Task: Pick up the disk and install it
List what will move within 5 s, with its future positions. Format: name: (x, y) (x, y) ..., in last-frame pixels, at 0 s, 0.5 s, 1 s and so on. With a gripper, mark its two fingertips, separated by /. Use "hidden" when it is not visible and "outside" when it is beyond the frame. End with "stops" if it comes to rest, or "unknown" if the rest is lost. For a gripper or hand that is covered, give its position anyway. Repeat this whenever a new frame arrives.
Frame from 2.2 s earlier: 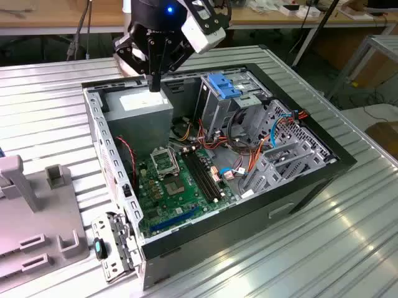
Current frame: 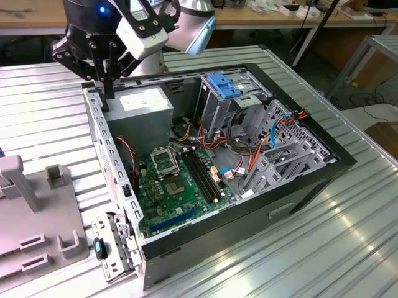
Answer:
gripper: (112, 97)/(112, 98) (102, 99)/(102, 99) (93, 100)/(93, 100) (82, 99)/(82, 99) (65, 98)/(64, 99) (44, 101)/(43, 101) (21, 104)/(21, 104) outside outside outside outside

